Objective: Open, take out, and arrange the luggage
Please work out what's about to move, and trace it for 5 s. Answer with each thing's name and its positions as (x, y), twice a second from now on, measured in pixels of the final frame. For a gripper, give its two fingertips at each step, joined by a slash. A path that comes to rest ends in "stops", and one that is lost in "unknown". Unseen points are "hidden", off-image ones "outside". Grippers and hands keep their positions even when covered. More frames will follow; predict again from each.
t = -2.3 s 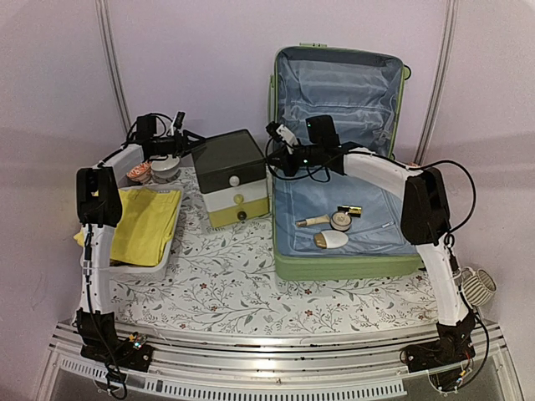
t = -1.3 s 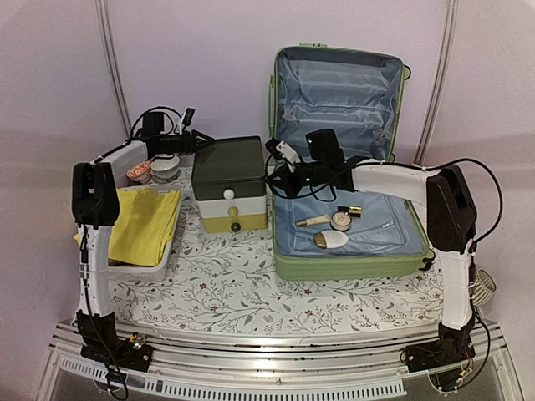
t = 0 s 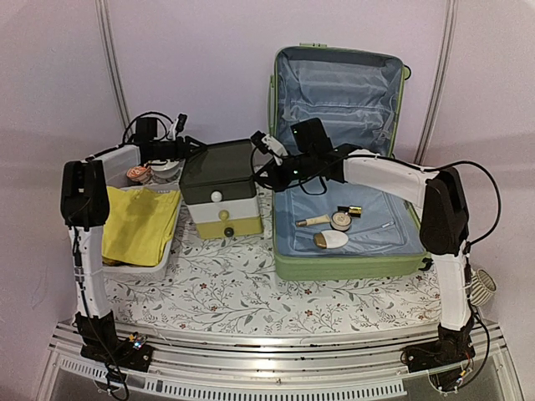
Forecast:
small three-drawer cabinet: (220, 189) (218, 193) (217, 200) (218, 203) (221, 204) stops
robot's left gripper: (202, 153)/(208, 151) (197, 158)/(204, 155) (193, 162)/(200, 160) (190, 165)/(198, 163) (192, 171)/(206, 164) (188, 167)/(201, 159) (193, 156)/(203, 149) (197, 157)/(205, 151) (189, 166)/(199, 158) (180, 160)/(194, 153) (141, 144)/(161, 138)
robot's right gripper: (253, 179)/(253, 179) (253, 184)/(253, 184) (252, 190)/(253, 190) (254, 197)/(254, 196) (259, 197)/(268, 191) (262, 180)/(288, 169) (284, 178)/(311, 172) (291, 181)/(318, 176) (303, 180)/(329, 175) (312, 183)/(339, 178) (312, 183)/(337, 178)

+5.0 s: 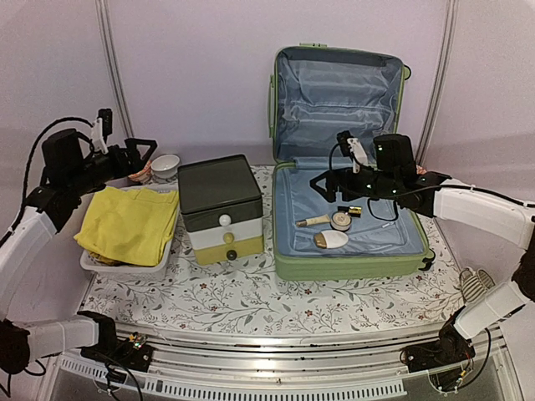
robot's left gripper: (135, 151)/(156, 144) (150, 203)/(168, 199) (172, 229)/(185, 225) (177, 231)/(189, 227) (179, 230)/(190, 228) (190, 251)/(201, 252) (214, 277)/(224, 281) (225, 288)/(236, 286) (226, 288)/(236, 281) (225, 288)/(232, 279) (223, 285)/(229, 275)
robot's right gripper: (311, 183)/(336, 178) (290, 198)/(310, 188) (266, 207)/(286, 194) (260, 202)/(277, 191) (267, 210)/(284, 199) (286, 220)/(303, 208) (292, 230)/(309, 221) (301, 222)/(317, 216) (305, 218)/(321, 213) (308, 216)/(324, 211) (309, 214)/(325, 210)

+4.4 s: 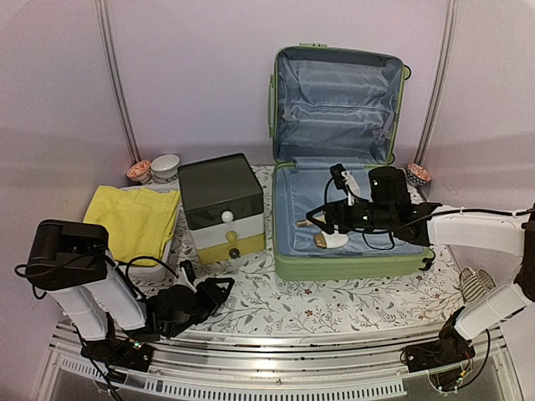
robot's left gripper: (226, 289)/(233, 280) (224, 286)/(229, 275) (222, 285)/(227, 274) (223, 286)/(227, 276) (225, 283)/(228, 272) (225, 281)/(228, 270) (225, 280)/(228, 269) (227, 276)/(230, 265) (226, 273)/(229, 261) stops
robot's right gripper: (308, 216)/(324, 211) (309, 215)/(325, 210) (310, 214)/(325, 209) (310, 214)/(326, 210) (312, 213)/(327, 209) (313, 213)/(328, 209) (315, 213)/(329, 209) (318, 212)/(333, 208) stops

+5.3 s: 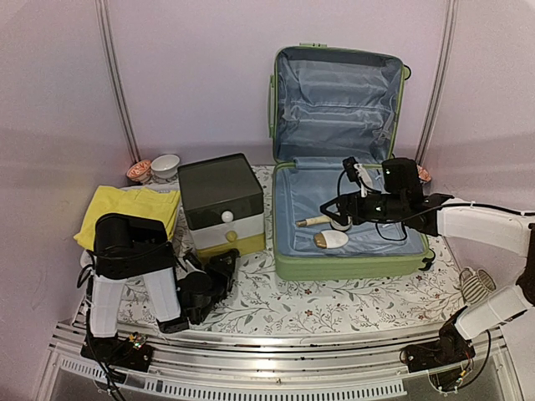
small three-drawer cabinet: (222, 207) (222, 207) (222, 207) (222, 206) (222, 206) (222, 206) (222, 206) (224, 210) (226, 216) stops
robot's left gripper: (230, 266)/(233, 254) (234, 262)/(235, 250) (234, 260)/(235, 251) (234, 260)/(235, 254) (235, 262)/(235, 249) (236, 256)/(235, 244) (235, 253)/(234, 246) (239, 260)/(239, 252) (245, 276)/(244, 268) (235, 288)/(235, 277) (220, 287)/(227, 270)

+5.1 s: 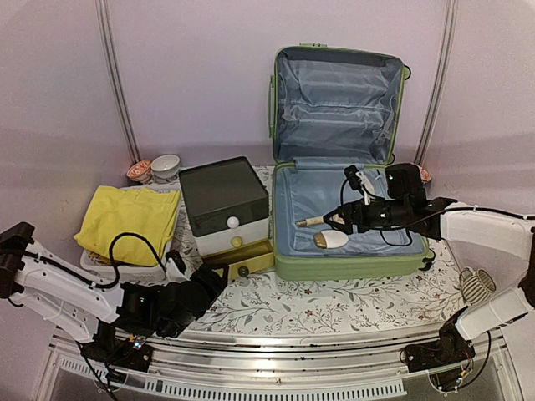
robot's left gripper: (216, 280)/(226, 266) (223, 251)/(223, 251) (245, 260)/(245, 260) (229, 259)/(229, 259) (218, 262)/(218, 262) (211, 259)/(216, 268) (198, 253)/(203, 268) (206, 235)/(219, 267) (214, 238)/(230, 274) (209, 219)/(231, 253) (178, 207)/(207, 226)
robot's right gripper: (325, 219)/(339, 214) (324, 217)/(338, 213) (324, 216)/(338, 211) (324, 216)/(338, 211) (324, 215)/(338, 210) (324, 213)/(338, 208) (319, 211)/(334, 205) (309, 221)/(321, 201) (311, 218)/(327, 201) (338, 205)/(368, 201) (340, 216)/(370, 214)

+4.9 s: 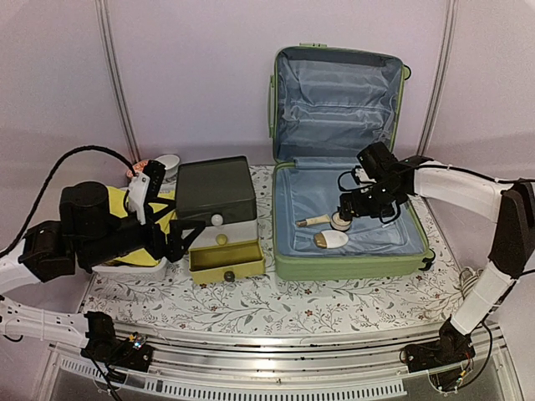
round beige powder jar: (341, 221) (341, 221) (340, 222) (339, 222) (341, 220) (333, 209) (306, 205) (270, 234) (244, 258) (237, 254) (234, 250)
robot's left gripper: (177, 205)/(206, 225) (185, 216)/(216, 234) (175, 195)/(205, 207) (174, 192)/(204, 204) (175, 193)/(204, 205) (178, 194)/(207, 207) (175, 196)/(204, 206) (176, 214)/(204, 220) (185, 244)/(208, 245) (190, 248)/(213, 249) (192, 251)/(215, 252)
robot's right gripper: (341, 216)/(371, 213) (336, 223)/(365, 219) (335, 227)/(358, 223) (331, 223)/(354, 219) (333, 221)/(352, 217) (326, 209)/(345, 204) (298, 206)/(316, 197) (257, 242)/(271, 227) (239, 261)/(255, 249) (230, 253)/(248, 243) (226, 245)/(245, 236)

